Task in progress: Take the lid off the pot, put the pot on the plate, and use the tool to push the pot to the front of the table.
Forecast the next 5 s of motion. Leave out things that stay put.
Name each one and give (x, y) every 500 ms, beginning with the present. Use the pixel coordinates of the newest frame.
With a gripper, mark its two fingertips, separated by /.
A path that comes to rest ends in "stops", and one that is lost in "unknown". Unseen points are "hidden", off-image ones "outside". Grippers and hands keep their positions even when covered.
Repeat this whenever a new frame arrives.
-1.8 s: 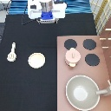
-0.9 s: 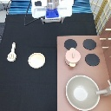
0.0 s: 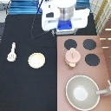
pink pot lid: (73, 56) (73, 56) (73, 56) (73, 56) (73, 56) (73, 56) (73, 56) (73, 56) (73, 56) (72, 56) (73, 53)
gripper: (56, 35)/(71, 33) (65, 42)/(80, 40) (69, 47)/(83, 46) (69, 53)/(82, 52) (68, 56)/(81, 55) (67, 57)/(79, 56) (67, 57)/(79, 56) (67, 57)/(79, 56) (69, 57)/(77, 56) (72, 57)/(73, 57) (73, 56)/(74, 56)

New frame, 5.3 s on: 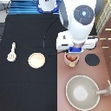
pink pot lid: (74, 49) (73, 44) (71, 40) (71, 39) (72, 39) (72, 39) (71, 42) (69, 44) hidden hidden hidden
gripper: (73, 51)/(74, 51) (72, 44)/(73, 44) (70, 40)/(71, 40) (68, 39)/(69, 39) (71, 39)/(72, 38) (72, 41)/(73, 41) (69, 42)/(73, 42) (68, 38)/(80, 38) (68, 40)/(81, 40) (63, 47)/(76, 47) (57, 55)/(70, 55)

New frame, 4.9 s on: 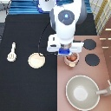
pink pot with cream handles: (72, 58) (72, 58) (72, 58) (72, 58) (72, 57) (72, 56) (70, 56) (61, 56) (51, 56) (46, 54) (45, 52)
gripper: (58, 54)/(70, 54) (57, 58)/(69, 58) (57, 59)/(69, 60) (59, 59)/(68, 59) (63, 59)/(65, 59) (65, 58)/(66, 58) (63, 55)/(65, 55) (55, 55)/(57, 55) (43, 57)/(45, 57) (38, 55)/(40, 55) (38, 53)/(40, 53)

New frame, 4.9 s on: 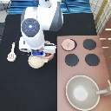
pink pot with cream handles: (46, 53) (39, 52) (38, 54) (37, 56) (35, 57) (35, 58) (36, 58) stops
gripper: (39, 53)/(41, 53) (32, 52)/(34, 52) (24, 55)/(26, 55) (28, 58)/(30, 58) (28, 58)/(30, 58) (28, 59)/(30, 59) (30, 60)/(32, 60) (25, 58)/(34, 57) (17, 50)/(30, 51) (8, 47)/(21, 48) outside/(12, 45)

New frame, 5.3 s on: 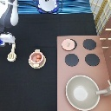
cream slotted spatula: (12, 53) (12, 53) (12, 53) (12, 53) (11, 53) (13, 50) (16, 45) (21, 40) (32, 39) (38, 38) (38, 40)
gripper: outside/(9, 44) (0, 47)/(12, 47) (6, 50)/(17, 50) (8, 47)/(17, 47) (10, 47)/(13, 47) (11, 49)/(14, 49) (13, 41)/(15, 41) (20, 34)/(23, 34) (31, 34)/(34, 34) (38, 33)/(41, 33) (38, 34)/(40, 34)

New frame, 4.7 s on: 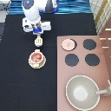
pink pot with cream handles: (37, 58) (36, 60) (36, 64) (36, 68) (35, 75) (35, 81) (35, 88) (35, 94) (34, 99) (34, 103) (34, 103)
cream round plate: (37, 61) (37, 63) (37, 66) (37, 70) (36, 76) (36, 82) (36, 89) (36, 94) (36, 99) (36, 102) (36, 102)
cream slotted spatula: (39, 38) (38, 42) (38, 46) (37, 50) (36, 55) (34, 60) (35, 66) (36, 71) (37, 75) (37, 75) (38, 65)
gripper: (38, 33)/(40, 33) (37, 36)/(40, 36) (37, 41)/(40, 41) (36, 45)/(39, 45) (35, 48)/(37, 48) (33, 53)/(35, 53) (33, 58)/(36, 58) (38, 64)/(40, 64) (37, 69)/(39, 69) (35, 68)/(38, 68) (35, 60)/(38, 60)

